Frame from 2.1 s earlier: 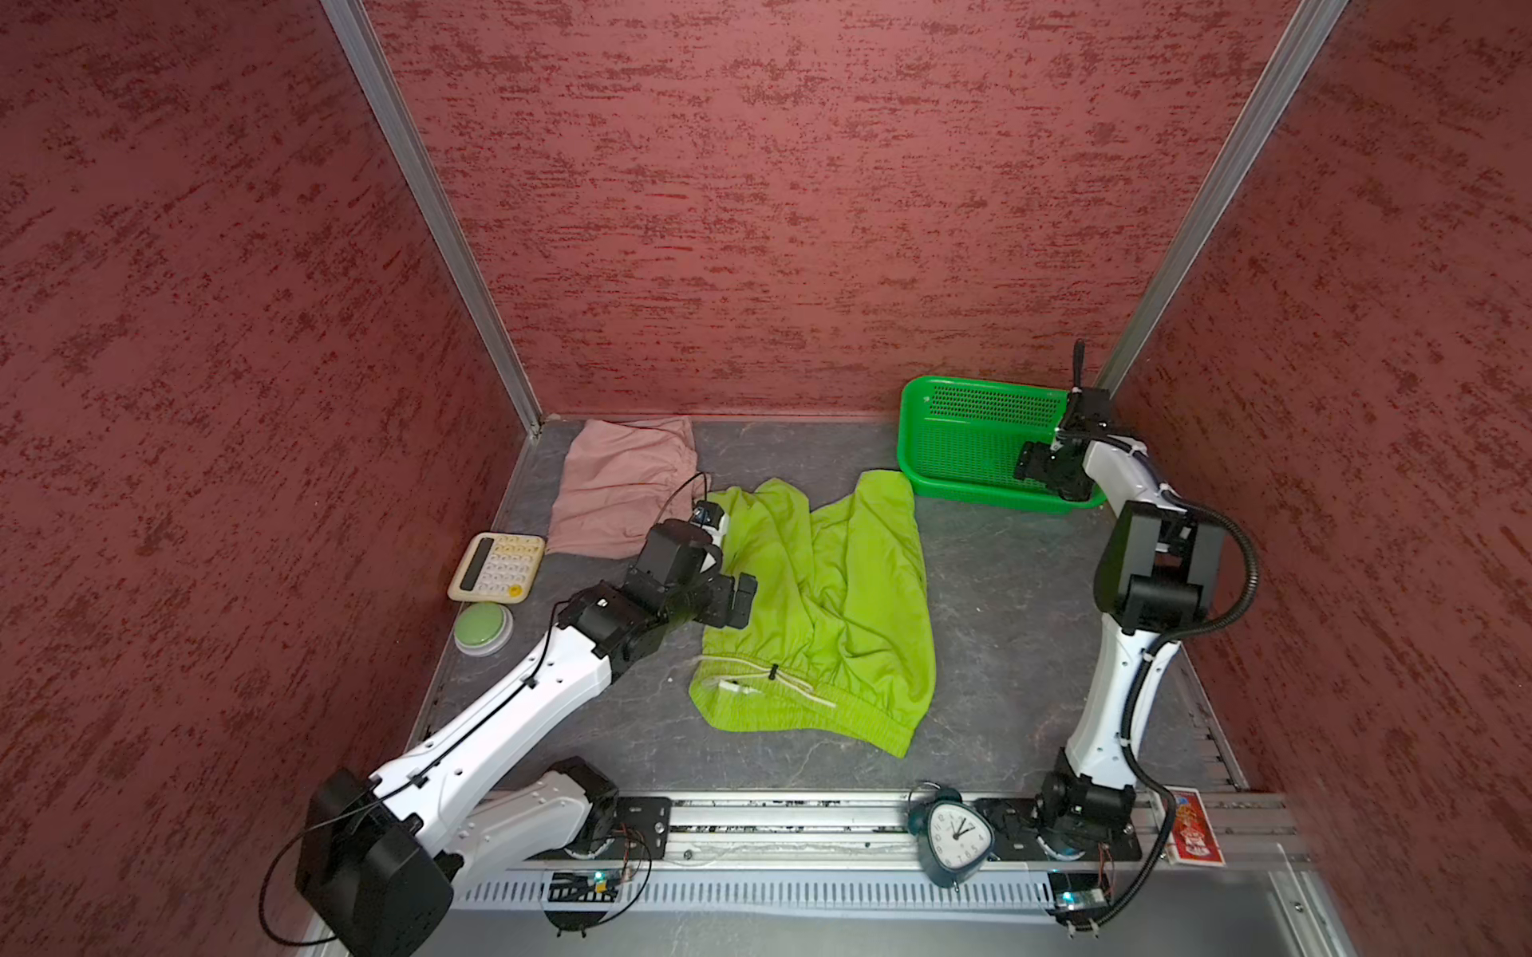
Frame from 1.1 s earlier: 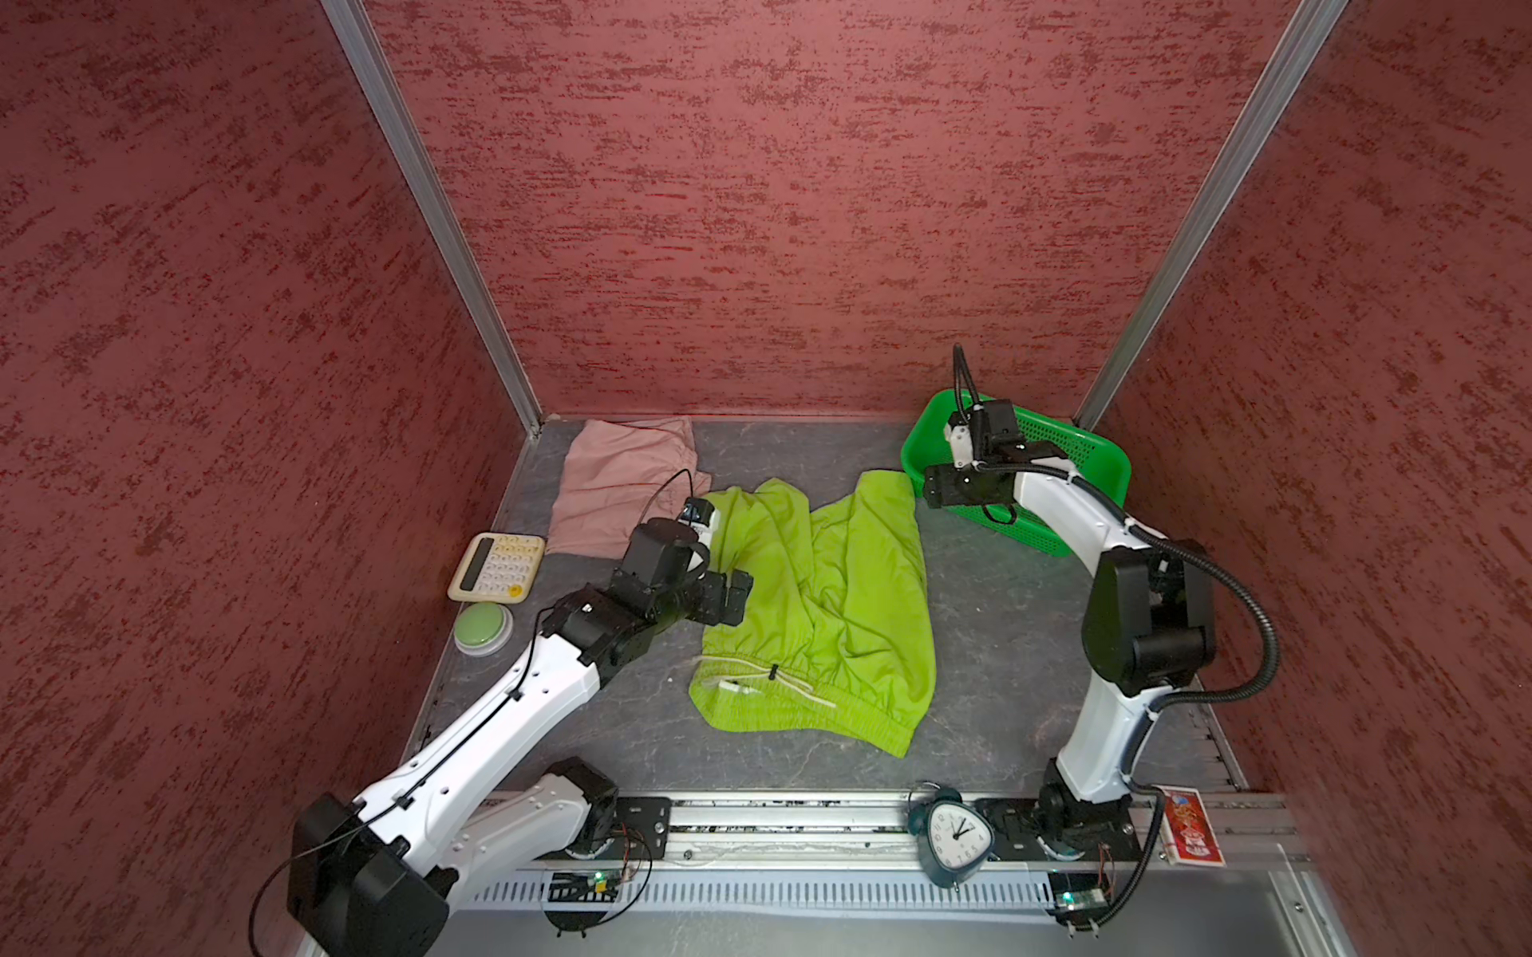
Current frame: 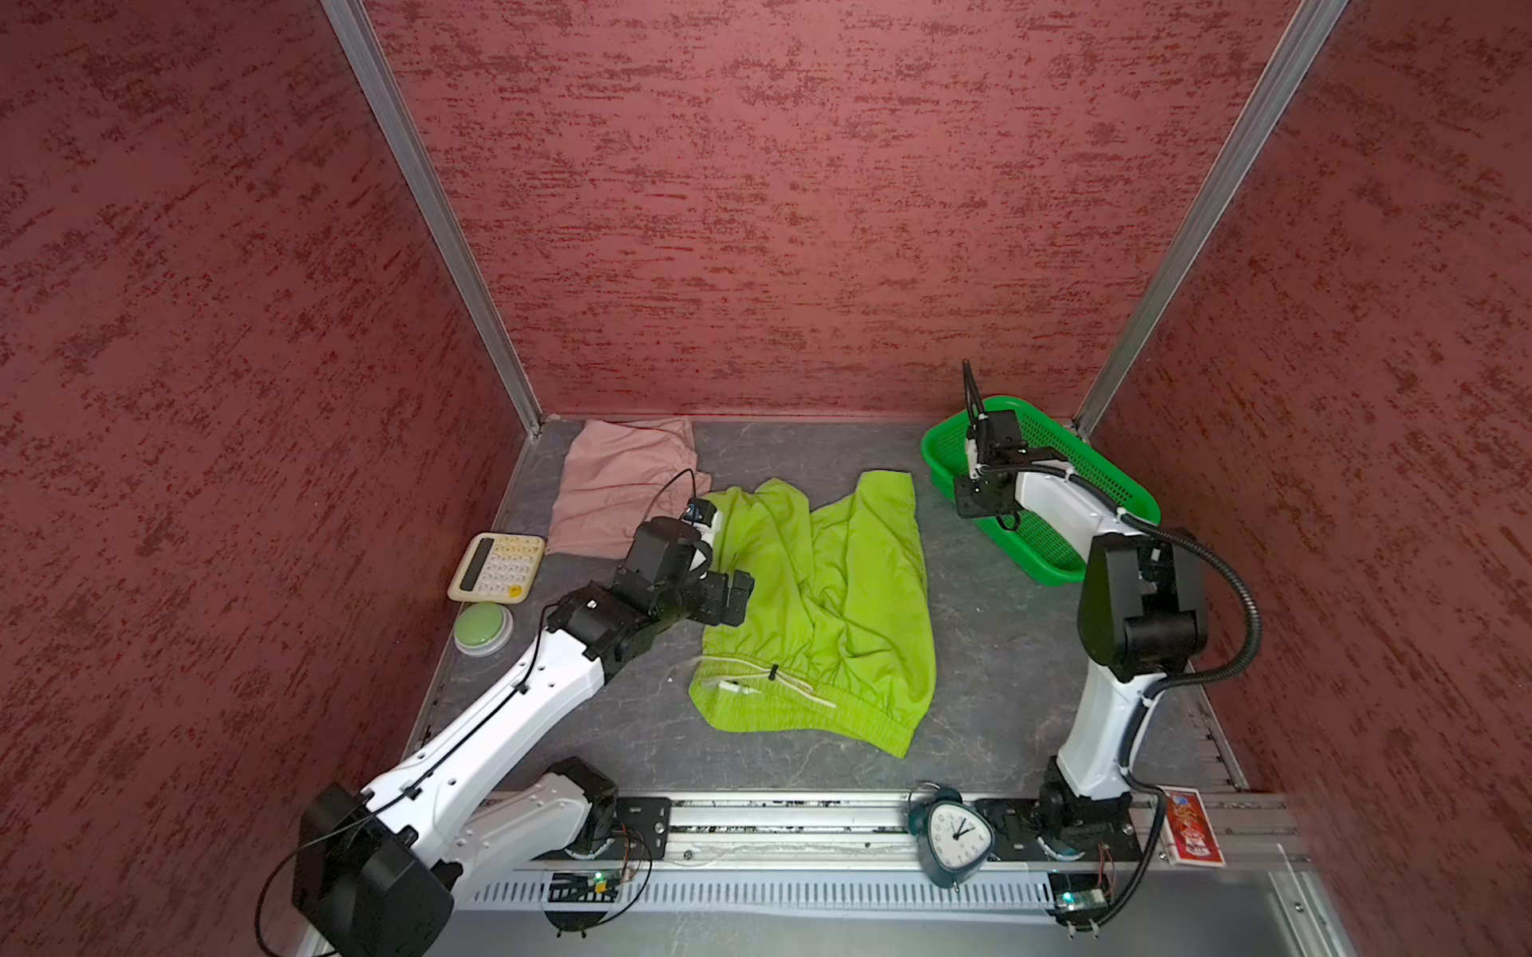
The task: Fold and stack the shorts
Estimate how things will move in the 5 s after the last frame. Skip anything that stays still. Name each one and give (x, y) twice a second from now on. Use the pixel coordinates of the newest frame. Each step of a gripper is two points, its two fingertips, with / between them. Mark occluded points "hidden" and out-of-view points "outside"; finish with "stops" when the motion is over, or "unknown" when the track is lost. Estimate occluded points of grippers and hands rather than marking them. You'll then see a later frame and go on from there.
lime green shorts: (816, 610) (816, 610) (816, 610) (816, 610) (816, 610) (816, 598) (816, 578) (816, 574) (821, 572) (850, 553) (851, 551)
green plastic basket: (1039, 488) (1089, 510) (1082, 490) stops
robot's left gripper: (692, 569)/(751, 583) (688, 571)/(747, 583) (657, 583)/(719, 582) (648, 646)/(704, 622) (659, 697)/(706, 661) (670, 714)/(717, 681) (691, 709)/(734, 695) (698, 677)/(728, 672) (725, 665)/(726, 665) (725, 559)/(727, 560) (731, 585)/(733, 585)
robot's right gripper: (966, 504)/(987, 502) (1001, 484)/(1013, 485) (975, 465)/(1012, 462) (930, 599)/(974, 607) (889, 719)/(930, 725) (890, 708)/(896, 709) (900, 647)/(901, 648) (900, 641)/(901, 642) (907, 638)/(907, 639) (933, 616)/(936, 617) (923, 604)/(925, 605)

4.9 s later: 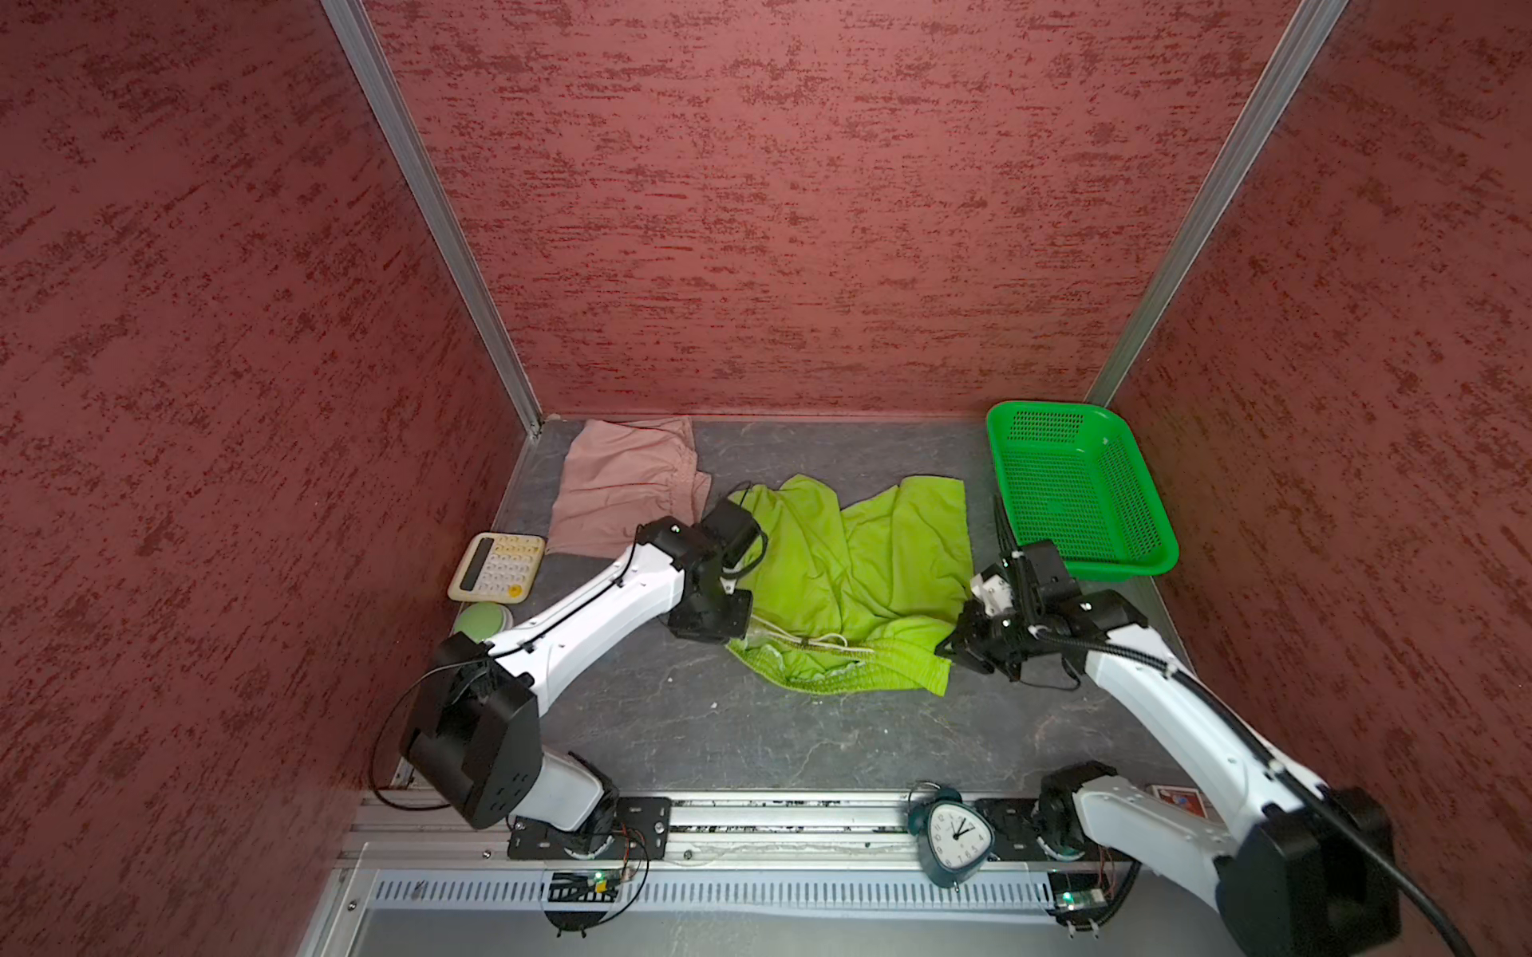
lime green shorts: (852, 584) (845, 421) (849, 433) (853, 445) (857, 441) (843, 395) (819, 358) (817, 486) (816, 555) stops
robot's left gripper: (724, 638)/(726, 638) (718, 374)/(720, 374) (706, 375)/(707, 375) (709, 433)/(710, 433) (680, 345)/(682, 345) (710, 343)/(711, 343) (688, 309)/(690, 310) (693, 548)/(695, 548) (652, 639)/(711, 620) (649, 601)/(706, 580) (647, 602)/(701, 580)
robot's right gripper: (937, 651)/(938, 652) (928, 367)/(929, 367) (944, 386)/(945, 387) (948, 447)/(949, 448) (967, 339)/(967, 339) (932, 278)/(932, 278) (953, 308)/(954, 309) (933, 565)/(935, 566) (949, 616)/(972, 627) (855, 701)/(892, 696) (833, 675)/(860, 672)

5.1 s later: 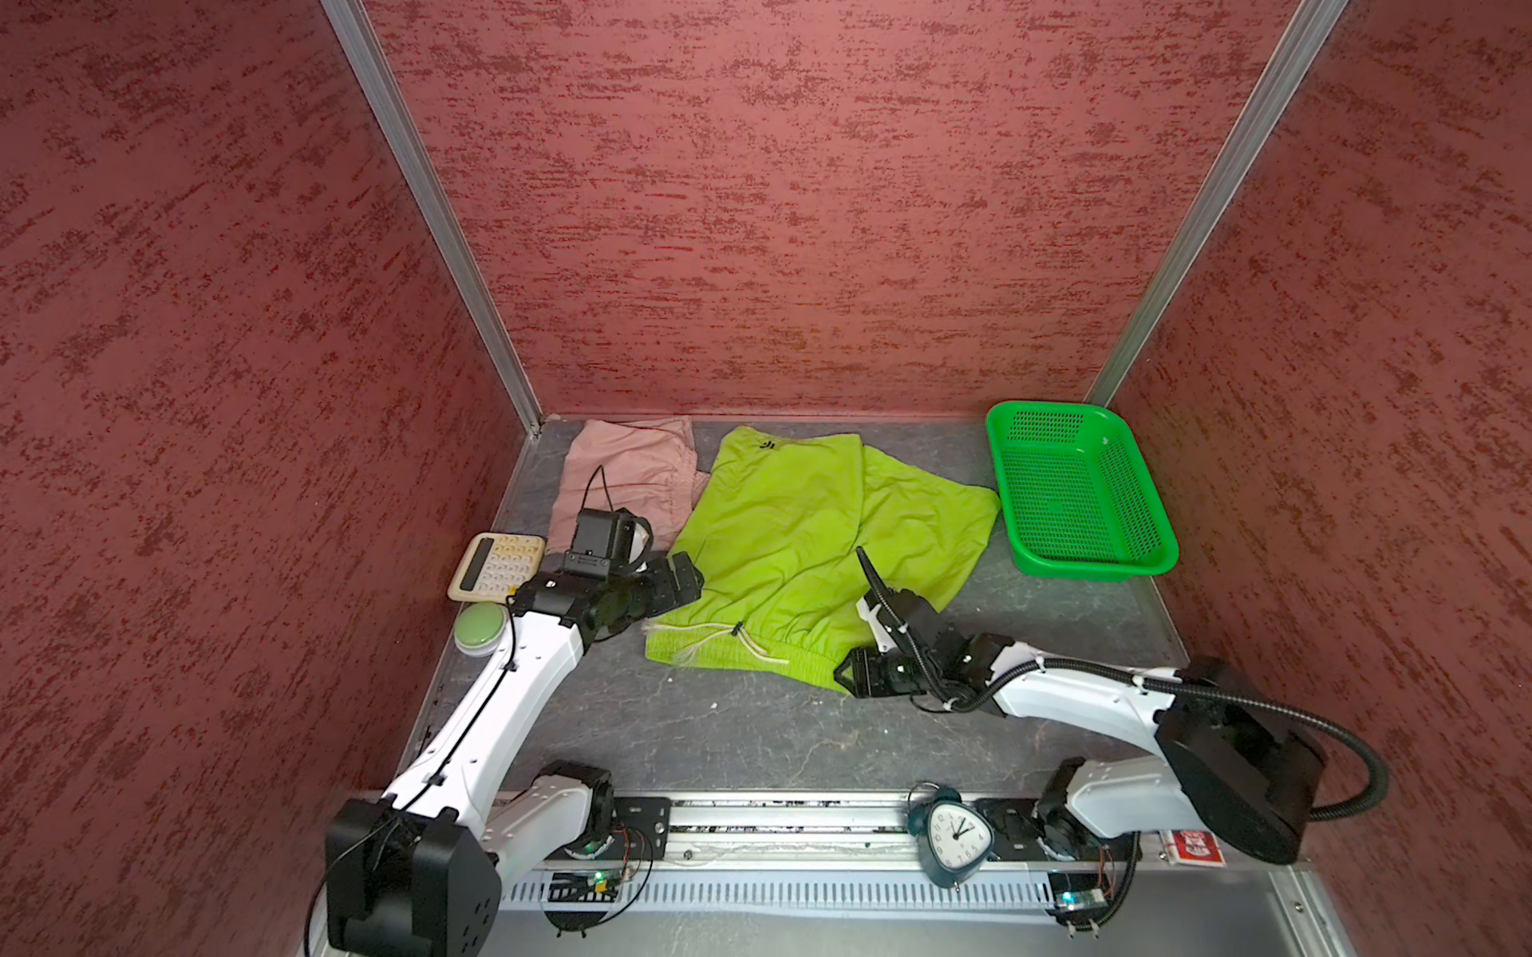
lime green shorts: (816, 555) (814, 565) (809, 569) (809, 584) (810, 591) (814, 620) (814, 620) (816, 619) (830, 615) (845, 608) (845, 608)
folded pink shorts: (627, 486) (627, 486) (627, 486) (627, 486) (627, 486) (627, 486) (627, 486) (626, 486) (617, 485) (593, 481) (591, 481)
robot's left gripper: (647, 602)/(701, 580) (648, 605)/(701, 583) (650, 613)/(702, 589) (646, 623)/(697, 596) (638, 625)/(687, 594) (634, 571)/(684, 545) (620, 578)/(670, 551) (639, 503)/(685, 484) (607, 512)/(653, 495) (602, 484)/(647, 466) (635, 562)/(678, 532)
robot's right gripper: (834, 678)/(859, 676) (821, 696)/(823, 697) (791, 656)/(823, 655) (842, 591)/(877, 589) (862, 664)/(890, 660) (812, 628)/(842, 618) (774, 529)/(804, 522) (798, 506)/(827, 506) (828, 498)/(857, 503) (855, 471)/(884, 478) (820, 519)/(850, 513)

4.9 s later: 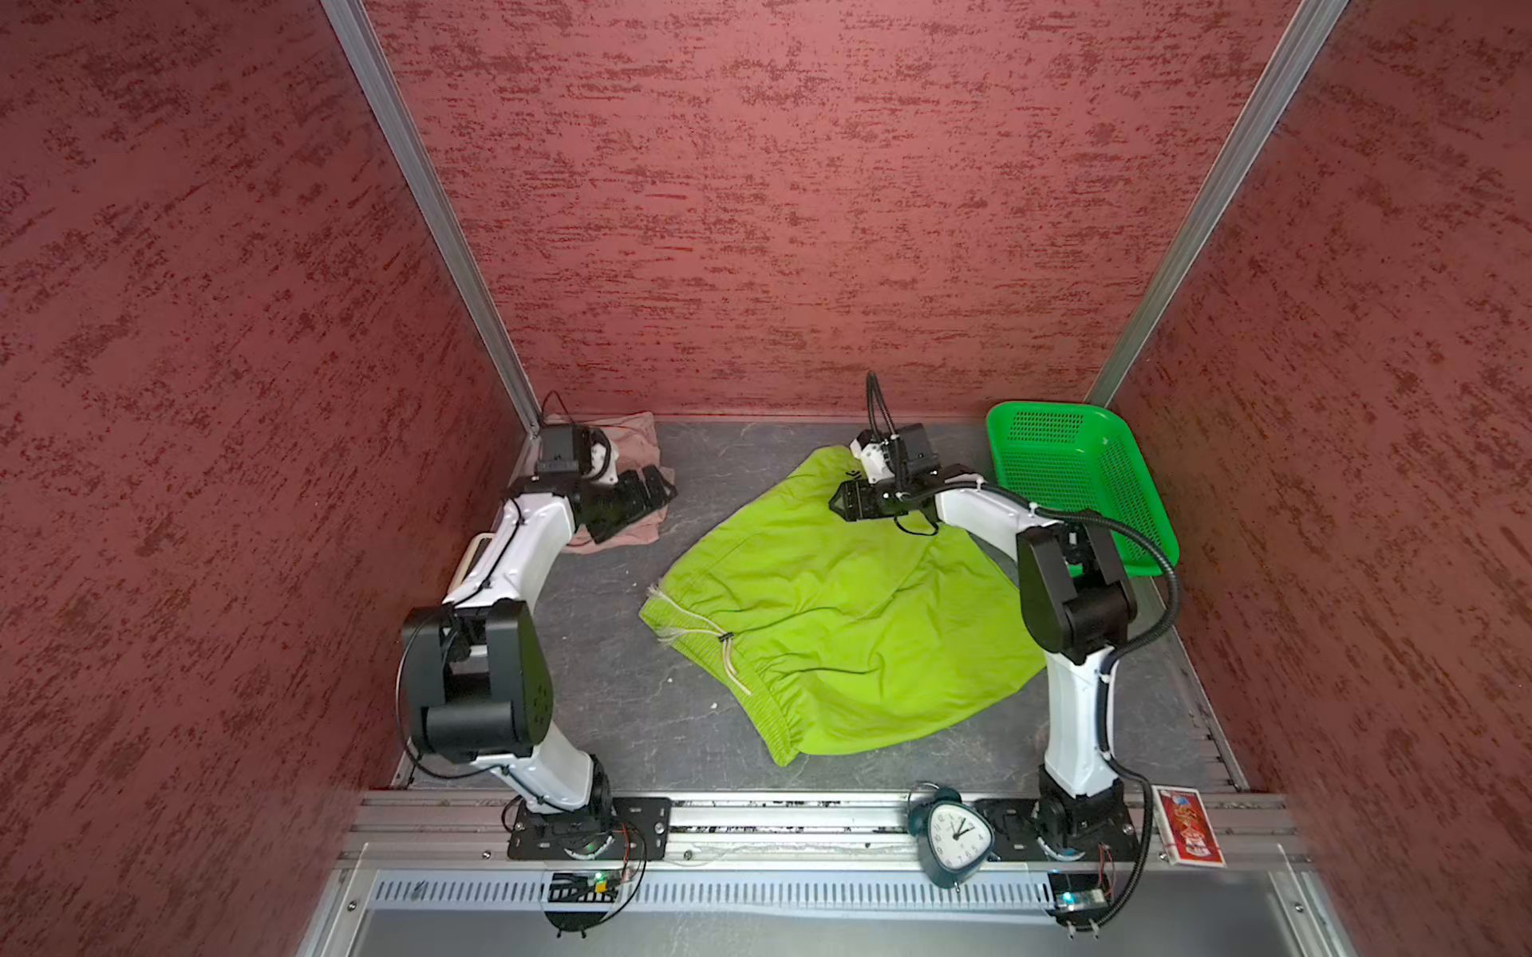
lime green shorts: (845, 608) (845, 608) (838, 589) (822, 576) (814, 572) (814, 572) (814, 571) (814, 568) (814, 567) (816, 564) (819, 549)
robot's left gripper: (630, 518)/(674, 492) (639, 617)/(684, 584) (659, 584)/(661, 583) (631, 476)/(680, 467) (623, 603)/(663, 563) (642, 653)/(671, 603) (647, 656)/(672, 605) (658, 670)/(679, 618) (660, 650)/(672, 601) (672, 627)/(673, 621) (661, 566)/(663, 563)
robot's right gripper: (831, 504)/(861, 501) (816, 547)/(845, 540) (816, 556)/(843, 550) (817, 551)/(847, 546) (910, 626)/(951, 644) (938, 710)/(978, 745) (937, 691)/(961, 719) (962, 696)/(962, 697) (965, 687)/(966, 688) (970, 683)/(971, 684) (1005, 637)/(1006, 637)

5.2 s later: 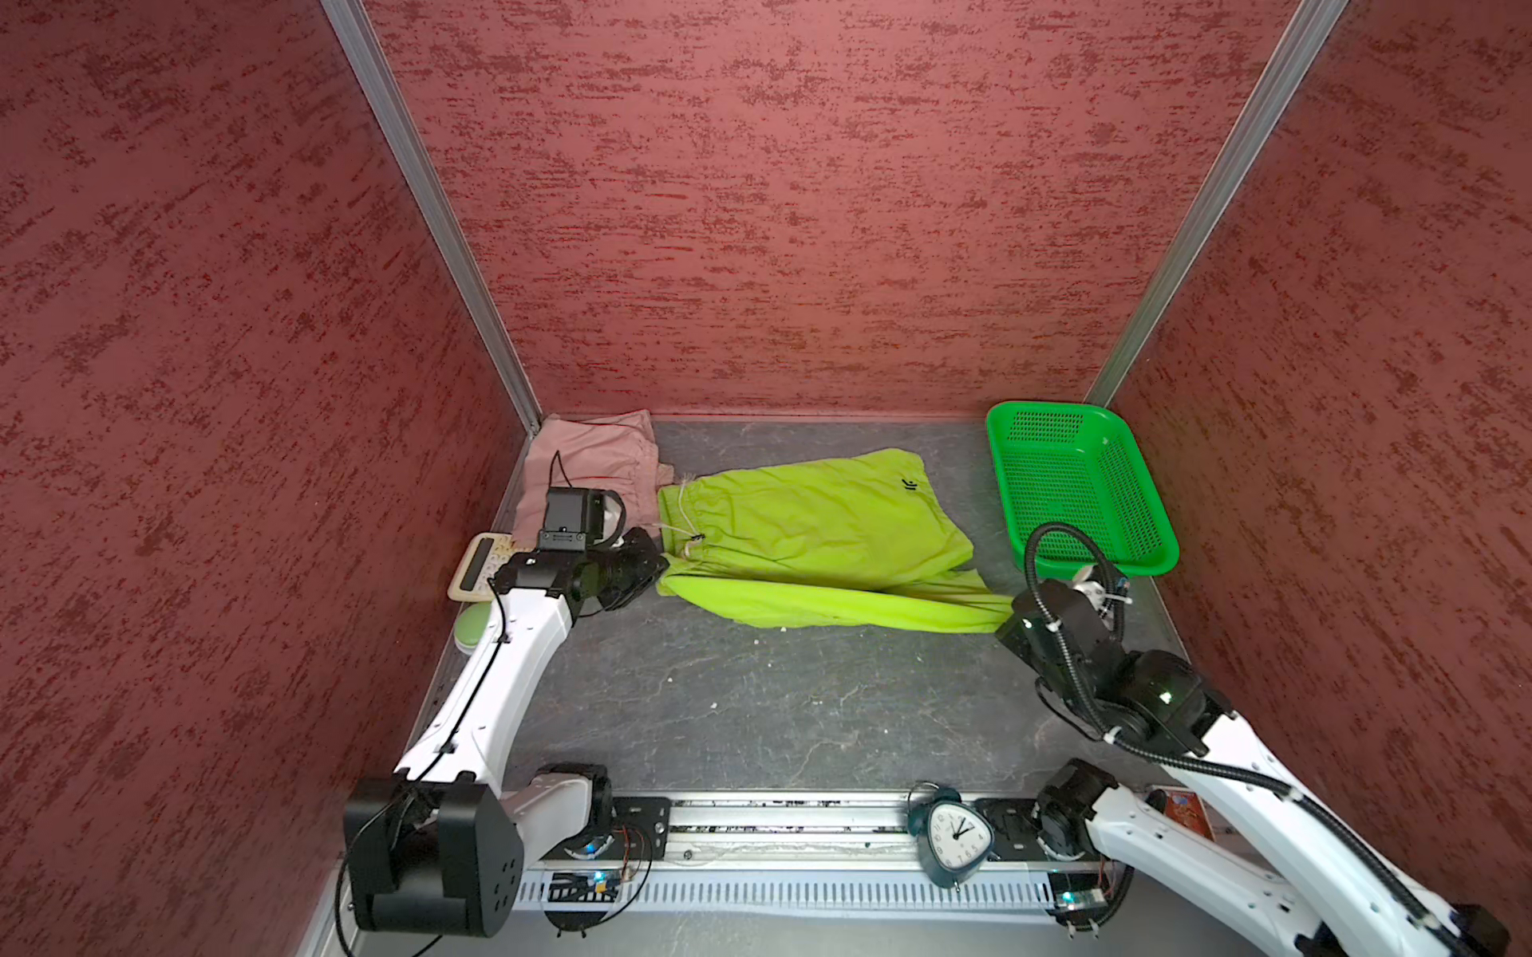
lime green shorts: (821, 543) (826, 579) (815, 574) (803, 561) (795, 553) (795, 550) (795, 550) (800, 554) (837, 580) stops
robot's left gripper: (662, 566)/(665, 563) (644, 585)/(651, 581) (634, 566)/(640, 563) (642, 528)/(646, 527) (627, 523)/(651, 515) (593, 493)/(643, 468) (622, 548)/(668, 516) (624, 548)/(670, 516) (655, 569)/(706, 543) (719, 537)/(763, 519) (719, 532)/(762, 517)
robot's right gripper: (1023, 616)/(1024, 617) (1032, 570)/(1033, 570) (978, 498)/(980, 498) (941, 470)/(942, 470) (913, 472)/(920, 471) (905, 480)/(952, 481) (923, 576)/(970, 587) (945, 586)/(946, 587) (976, 593)/(1008, 610) (943, 530)/(977, 545) (922, 520)/(950, 539)

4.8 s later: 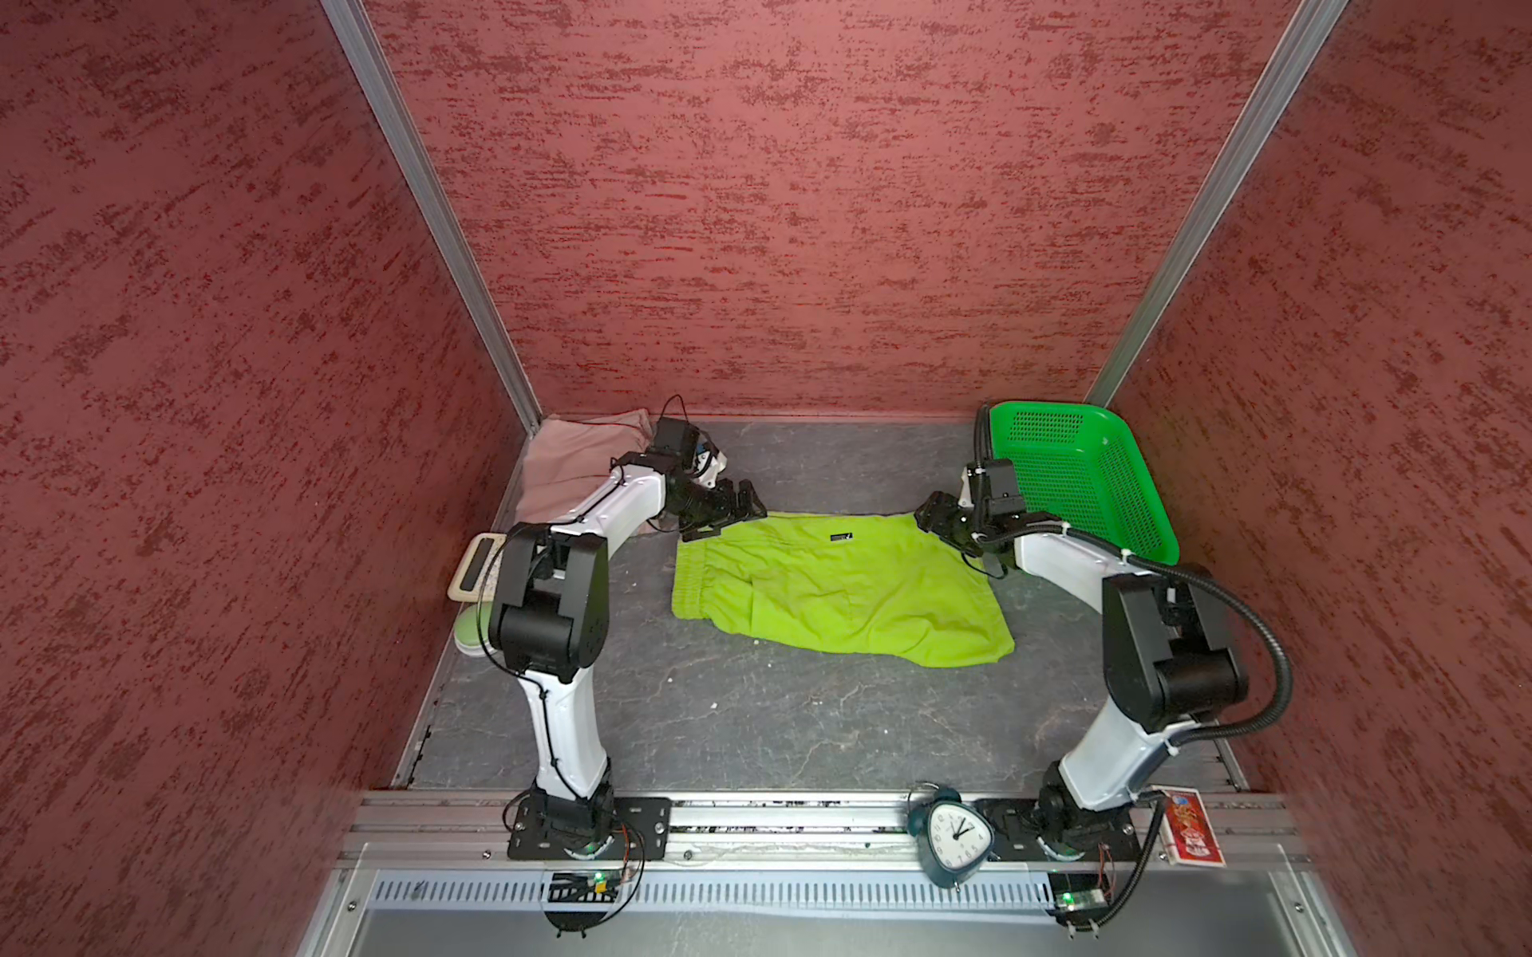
robot's left gripper: (721, 529)/(764, 513) (719, 534)/(762, 517) (664, 564)/(709, 536) (662, 616)/(696, 577) (675, 616)/(706, 587) (594, 552)/(644, 521) (548, 539)/(599, 504) (543, 551)/(591, 513) (545, 564)/(592, 524) (614, 596)/(646, 554) (663, 603)/(678, 557)
robot's right gripper: (919, 512)/(948, 529) (929, 529)/(960, 550) (909, 587)/(947, 604) (946, 637)/(982, 667) (963, 610)/(998, 641) (831, 574)/(877, 567) (712, 647)/(737, 592) (702, 631)/(714, 577) (701, 602)/(709, 578) (705, 585)/(709, 581) (710, 592)/(713, 588)

